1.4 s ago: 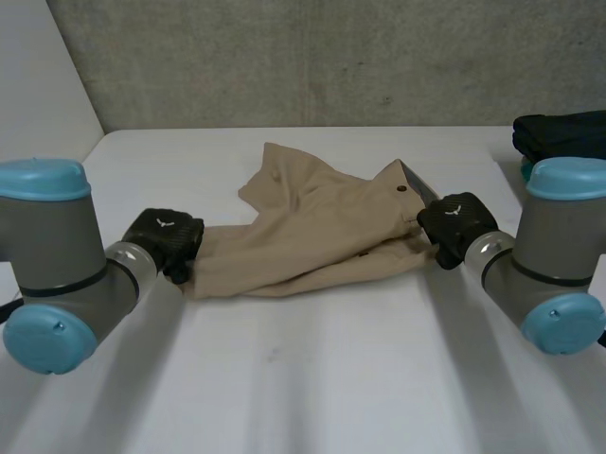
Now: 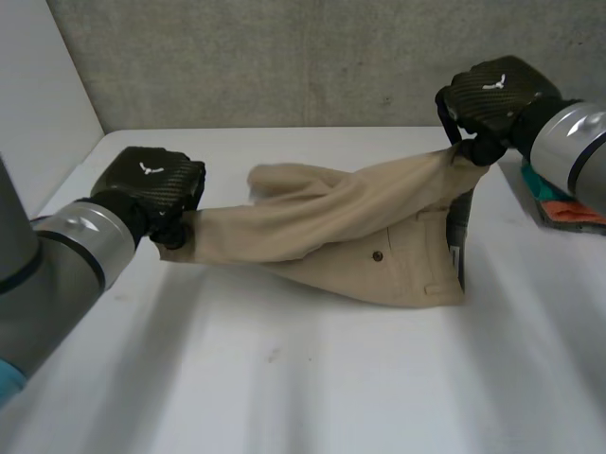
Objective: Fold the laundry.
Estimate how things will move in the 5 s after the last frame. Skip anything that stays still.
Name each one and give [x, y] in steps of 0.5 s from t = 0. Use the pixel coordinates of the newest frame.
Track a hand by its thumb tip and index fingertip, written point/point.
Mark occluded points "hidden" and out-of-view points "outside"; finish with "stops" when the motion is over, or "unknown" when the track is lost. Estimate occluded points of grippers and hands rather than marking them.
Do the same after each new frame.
tan shorts: [336, 230] [325, 249] [325, 249] [325, 248] [332, 224] [333, 180] [324, 103] [317, 112] [325, 266] [320, 301] [318, 303]
left gloved robot hand: [178, 242]/[190, 218] [183, 257]/[191, 216] [159, 253]/[174, 186] [187, 295]/[205, 243] [175, 243]/[190, 208] [159, 177]/[172, 154] [138, 88]/[152, 69] [153, 106]/[166, 90] [175, 346]/[200, 319] [185, 299]/[212, 262] [209, 277]/[233, 246]
right gloved robot hand: [475, 157]/[456, 144] [398, 196]/[385, 177] [412, 215]/[384, 147] [405, 263]/[379, 217] [433, 200]/[414, 167] [450, 163]/[436, 137] outside [437, 189]/[424, 166] [472, 322]/[448, 299] [469, 352]/[444, 324] [467, 351]/[443, 323]

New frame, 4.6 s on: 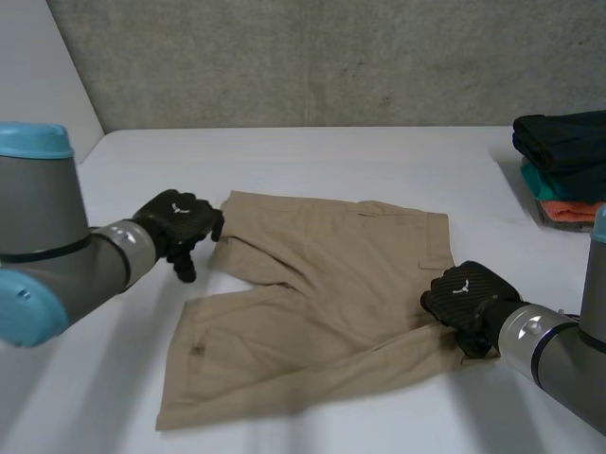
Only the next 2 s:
left gloved robot hand: [188, 278]/[215, 238] [214, 277]/[237, 248] [219, 263]/[238, 241] [196, 266]/[212, 247] [178, 301]/[206, 254]
right gloved robot hand: [466, 351]/[441, 323] [467, 351]/[444, 323] [471, 350]/[447, 322] [470, 352]/[446, 323] [467, 336]/[443, 307]

